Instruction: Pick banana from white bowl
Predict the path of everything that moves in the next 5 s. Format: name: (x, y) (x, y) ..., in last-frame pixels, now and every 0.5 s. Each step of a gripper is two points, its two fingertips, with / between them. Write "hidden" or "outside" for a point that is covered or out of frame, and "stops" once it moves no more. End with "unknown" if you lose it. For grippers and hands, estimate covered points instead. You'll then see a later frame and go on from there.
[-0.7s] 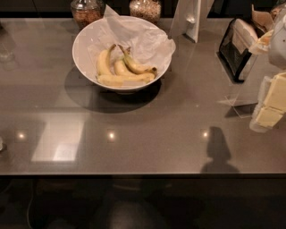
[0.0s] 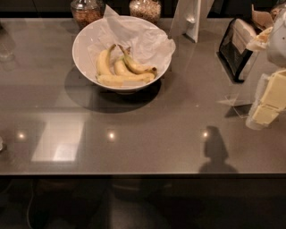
robot gripper: (253, 126)/(247, 47) (217, 114)/(214, 39) (177, 103)/(174, 34) (142, 90)/(142, 27) (130, 85)/(128, 24) (125, 83)/(122, 27) (115, 79)/(111, 36) (114, 70)/(114, 44) (114, 71)/(116, 49) (115, 76)/(117, 53) (116, 79)/(118, 57)

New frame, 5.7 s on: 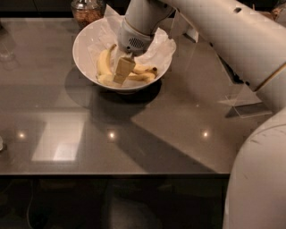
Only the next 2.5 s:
yellow banana: (126, 80) (126, 80) (126, 80) (125, 80) (122, 76) (119, 72)
robot gripper: (117, 84)/(119, 61) (118, 85)/(120, 66) (118, 87)/(121, 70) (118, 87)/(120, 73) (116, 83)/(119, 70) (115, 78)/(118, 66)

